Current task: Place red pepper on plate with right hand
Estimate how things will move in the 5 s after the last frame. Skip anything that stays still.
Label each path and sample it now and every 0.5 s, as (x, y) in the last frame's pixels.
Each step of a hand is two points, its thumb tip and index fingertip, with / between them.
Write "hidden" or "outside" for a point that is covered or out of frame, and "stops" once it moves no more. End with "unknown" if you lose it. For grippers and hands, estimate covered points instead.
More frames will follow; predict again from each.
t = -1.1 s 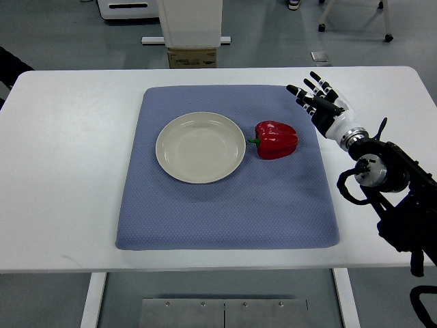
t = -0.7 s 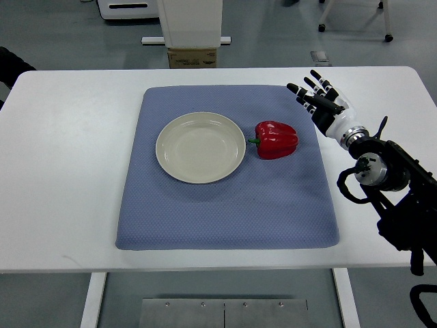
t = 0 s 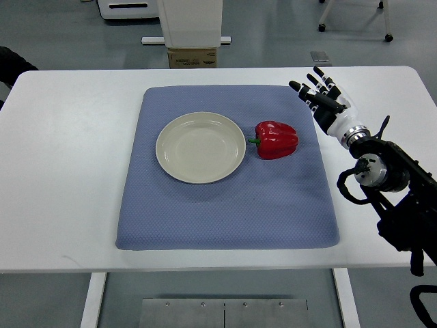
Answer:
red bell pepper: (275, 140) (275, 140) (275, 140) (275, 140) (275, 140) (275, 140) (275, 140) (275, 140) (275, 140) (275, 142) (275, 118)
right robot hand: (290, 83)/(315, 68) (292, 87)/(313, 67) (294, 92)/(312, 66) (296, 96)/(310, 65) (278, 122)/(276, 73) (263, 142)/(250, 83) (260, 148)/(244, 93) (269, 151)/(251, 100) (274, 157)/(256, 112) (275, 158)/(258, 121) (273, 134)/(260, 99)

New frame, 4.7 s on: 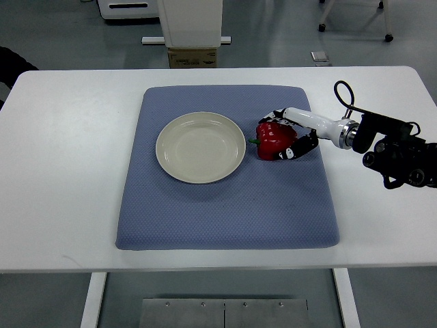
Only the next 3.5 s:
red bell pepper: (276, 141) (275, 105) (210, 112) (179, 140) (188, 140) (196, 140) (203, 140) (202, 140)
right robot hand: (274, 156)/(259, 122) (272, 121)/(261, 86) (206, 128)/(193, 91) (176, 156)/(161, 119) (199, 143)/(191, 99) (222, 130)/(221, 78) (249, 114)/(257, 61) (291, 87)/(315, 57)

